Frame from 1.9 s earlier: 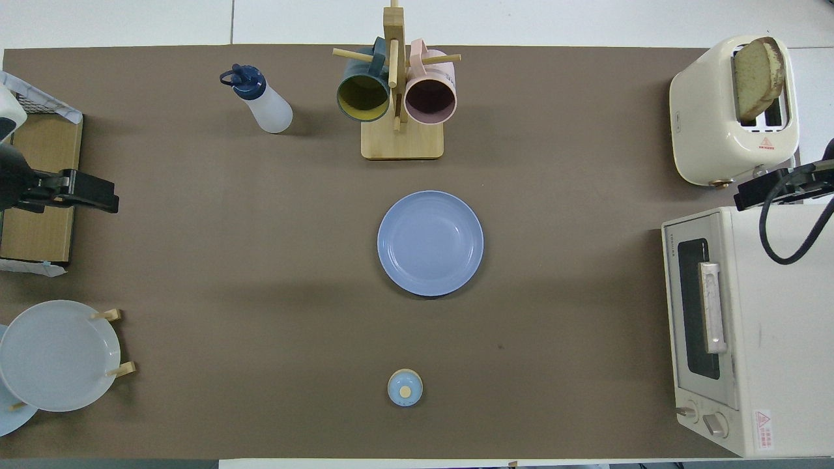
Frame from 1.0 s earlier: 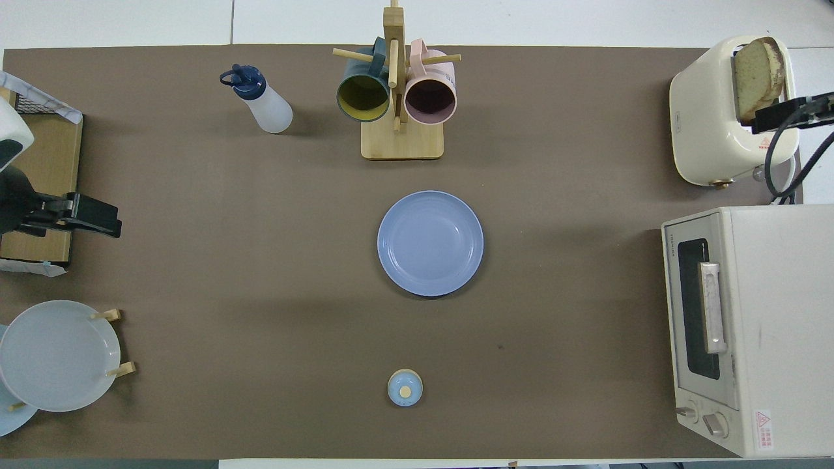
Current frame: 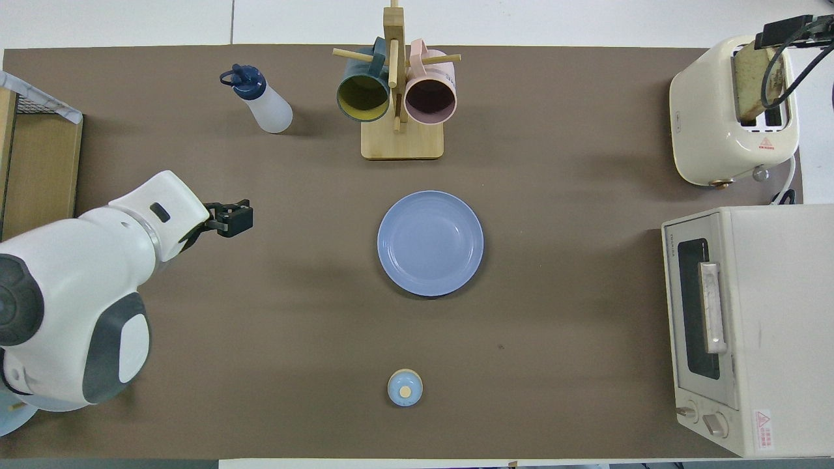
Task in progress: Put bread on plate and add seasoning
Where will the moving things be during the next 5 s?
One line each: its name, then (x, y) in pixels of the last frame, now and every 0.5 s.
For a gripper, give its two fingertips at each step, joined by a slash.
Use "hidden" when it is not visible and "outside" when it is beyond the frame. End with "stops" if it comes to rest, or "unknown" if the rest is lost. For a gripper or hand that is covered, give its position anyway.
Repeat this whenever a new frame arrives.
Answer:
slice of bread: (757, 82) (757, 81) (759, 79) (765, 79) (767, 85) (726, 130) (614, 147) (473, 187) (427, 226) (433, 235) (442, 241)
seasoning bottle with blue cap: (262, 102) (262, 102) (262, 102) (262, 102) (262, 102) (262, 102) (261, 100) (261, 100) (255, 98) (241, 90) (234, 78)
robot's left gripper: (241, 202)/(184, 194) (268, 196)/(218, 190) (294, 187)/(249, 184) (299, 141)/(254, 141) (287, 103)/(241, 104) (285, 100)/(239, 101) (286, 96)/(240, 97) (286, 98)/(244, 99) (278, 96)/(252, 96) (254, 88)/(231, 89) (253, 77)/(230, 77)
robot's right gripper: (824, 38)/(761, 39) (807, 53)/(746, 56) (784, 72)/(745, 75) (784, 77)/(777, 78) (795, 72)/(789, 73) (750, 115)/(745, 117) (622, 124)/(617, 126) (466, 180)/(461, 181) (434, 226)/(430, 226) (442, 236)/(438, 236) (458, 243)/(454, 244)

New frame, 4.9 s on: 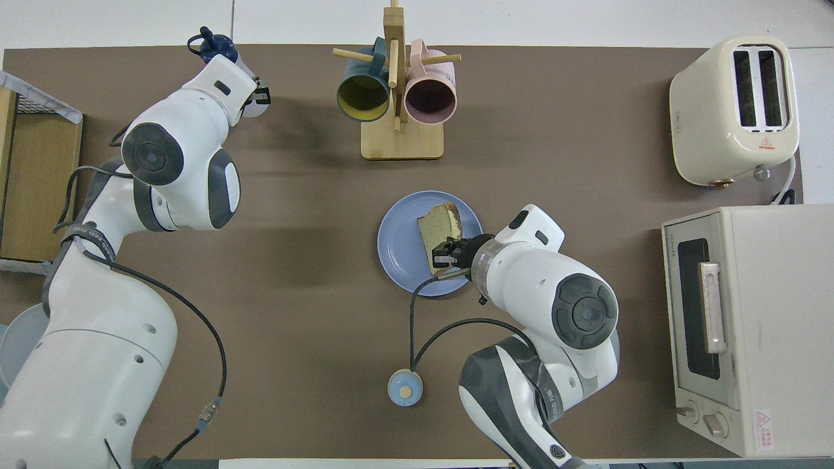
seasoning bottle with blue cap: (236, 78) (228, 78) (209, 133) (208, 212) (239, 268) (252, 284) (254, 285) (253, 285) (253, 285) (256, 287) (267, 290)
robot's left gripper: (254, 78)/(231, 79) (248, 86)/(223, 83) (227, 154)/(207, 135) (215, 235)/(209, 208) (241, 289)/(240, 260) (252, 305)/(250, 276) (254, 306)/(252, 277) (253, 306)/(251, 277) (252, 306)/(251, 277) (255, 307)/(253, 277) (269, 312)/(266, 283)
robot's right gripper: (455, 241)/(451, 242) (468, 247)/(465, 248) (475, 244)/(471, 245) (476, 245)/(472, 245) (469, 247)/(466, 247) (468, 250)/(458, 249) (483, 242)/(440, 239) (490, 206)/(445, 204) (489, 174)/(441, 165) (421, 216)/(361, 196) (349, 267)/(300, 263)

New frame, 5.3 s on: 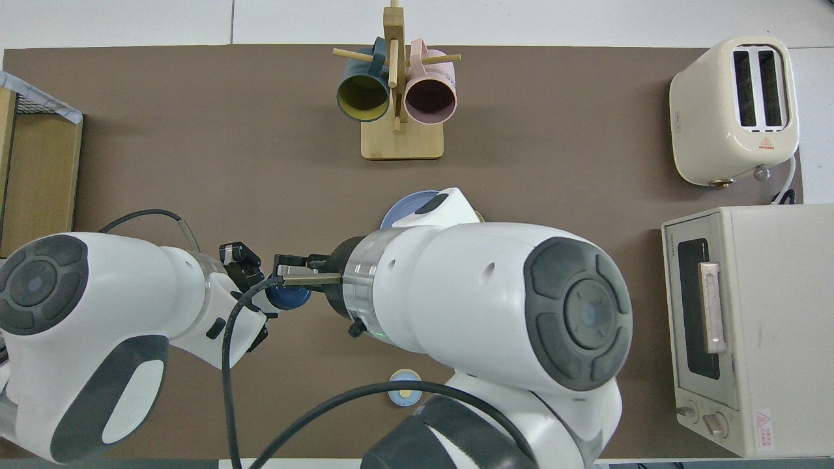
seasoning bottle with blue cap: (274, 292) (273, 291) (272, 290) (272, 289) (272, 289) (271, 284) (273, 284) (273, 285) (278, 269) (308, 252) (351, 245)
robot's left gripper: (270, 312)/(267, 283) (270, 311)/(267, 282) (271, 310)/(268, 281) (271, 310)/(268, 280) (270, 309)/(267, 280) (271, 305)/(267, 276) (272, 305)/(268, 276) (272, 306)/(268, 276) (253, 290)/(249, 261) (296, 255)/(292, 227) (328, 255)/(327, 228)
robot's right gripper: (332, 271)/(293, 267) (334, 274)/(298, 271) (332, 275)/(302, 273) (321, 281)/(296, 279) (312, 279)/(307, 278) (311, 268)/(307, 268) (324, 241)/(321, 239) (392, 231)/(358, 214) (559, 204)/(503, 186) (774, 191)/(699, 193) (792, 207)/(717, 213)

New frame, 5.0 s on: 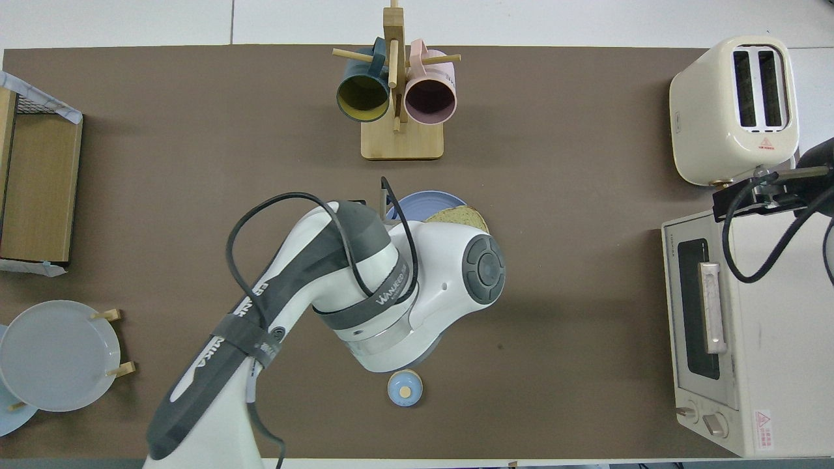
seasoning bottle with blue cap: (354, 245) (350, 245) (344, 240) (350, 234) (358, 224) (359, 214) (366, 217) (364, 216) (364, 215) (369, 227) (336, 195)
robot's left gripper: (331, 255)/(329, 229) (328, 255)/(328, 229) (321, 258)/(323, 233) (319, 234)/(324, 209) (346, 240)/(357, 217) (317, 200)/(328, 176) (365, 234)/(379, 213) (326, 205)/(338, 182) (347, 219)/(359, 197) (348, 237)/(352, 213) (329, 208)/(316, 186)
robot's right gripper: (794, 207)/(719, 213) (806, 208)/(732, 211) (808, 206)/(734, 214) (810, 207)/(736, 214) (812, 204)/(739, 211) (810, 203)/(736, 211) (808, 212)/(735, 220) stops

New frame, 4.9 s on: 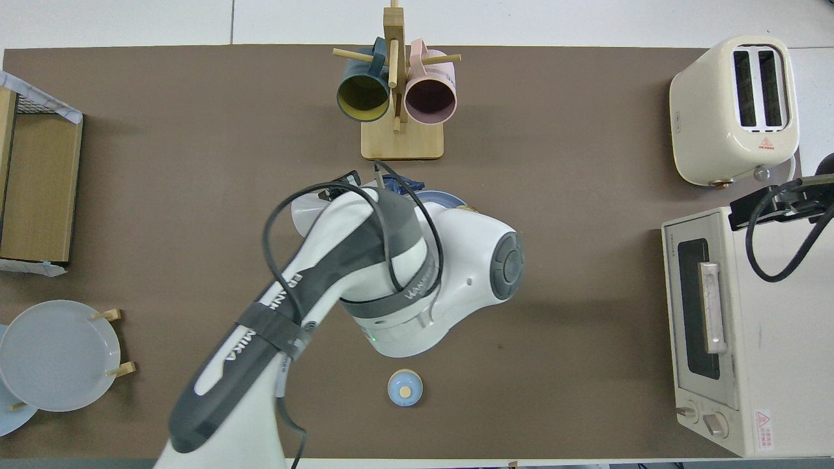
seasoning bottle with blue cap: (345, 202) (307, 168) (277, 138) (253, 117) (249, 107) (242, 107) stops
robot's left gripper: (333, 216)/(323, 193) (311, 176)/(289, 159) (279, 133)/(254, 125) (273, 115)/(250, 110) (262, 106)/(240, 99) (257, 108)/(236, 102) (266, 117)/(221, 104) (265, 130)/(220, 117) (291, 174)/(246, 157) (331, 185)/(286, 171) (334, 163)/(283, 156)

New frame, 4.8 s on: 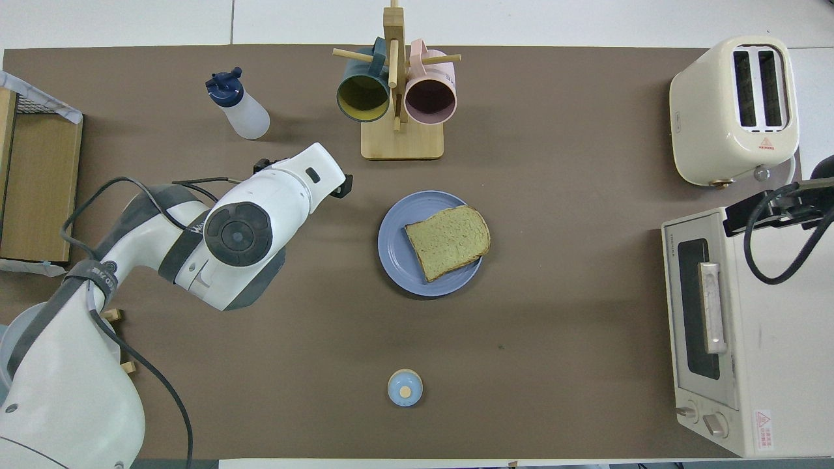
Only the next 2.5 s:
robot's left gripper: (336, 170)/(288, 162) (292, 145)/(236, 134) (142, 168)/(79, 147) (87, 181)/(21, 165) (62, 188)/outside (67, 238)/outside

